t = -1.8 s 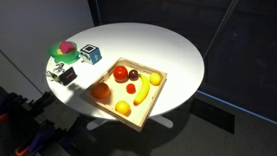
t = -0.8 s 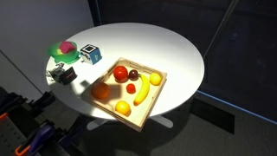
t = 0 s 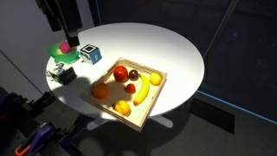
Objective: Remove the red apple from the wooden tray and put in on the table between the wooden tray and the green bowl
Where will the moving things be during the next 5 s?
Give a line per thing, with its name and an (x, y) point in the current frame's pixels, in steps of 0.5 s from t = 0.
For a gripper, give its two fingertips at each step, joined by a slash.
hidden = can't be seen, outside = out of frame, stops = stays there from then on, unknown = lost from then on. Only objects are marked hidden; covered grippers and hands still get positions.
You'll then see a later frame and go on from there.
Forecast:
gripper: (74, 46)/(58, 31) (93, 58)/(76, 46) (102, 65)/(86, 52) (101, 66)/(86, 53) (109, 68)/(94, 57) (115, 69)/(101, 58) (124, 62)/(110, 54) (129, 63)/(115, 56) (128, 63)/(116, 57) (128, 64)/(115, 57) (128, 65)/(115, 58)

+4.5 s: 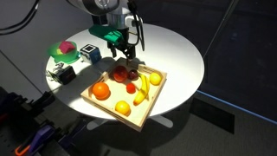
red apple: (120, 74) (120, 74) (120, 74) (120, 74) (120, 74) (120, 74) (120, 74) (120, 73) (120, 67) (118, 59) (112, 53)
gripper: (128, 64)/(115, 57) (128, 65)/(115, 58) (127, 68)/(114, 61) (127, 70)/(114, 63) (126, 72)/(113, 65) (127, 73)/(114, 66) (126, 74)/(116, 69) (126, 74)/(116, 68) (126, 68)/(116, 62) (123, 57)/(113, 53) (117, 51)/(106, 48)

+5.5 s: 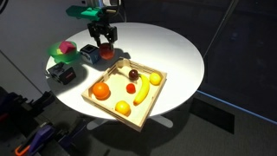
red apple: (106, 51) (104, 54) (102, 57) (102, 59) (100, 60) (101, 62) (101, 64) stops
gripper: (111, 49)/(100, 46) (108, 50)/(96, 47) (106, 55)/(95, 52) (107, 58)/(96, 55) (105, 59)/(96, 55) (105, 61)/(96, 57) (106, 61)/(95, 57) (107, 61)/(95, 57) (110, 57)/(97, 53) (109, 51)/(96, 47) (109, 42)/(96, 37)

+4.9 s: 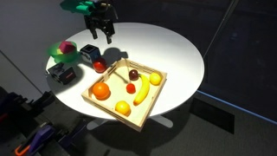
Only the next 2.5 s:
gripper: (109, 43)/(96, 39) (107, 35)/(94, 31) (98, 29)/(85, 25) (91, 22)/(76, 18) (83, 14)/(68, 10) (77, 6)/(61, 2)

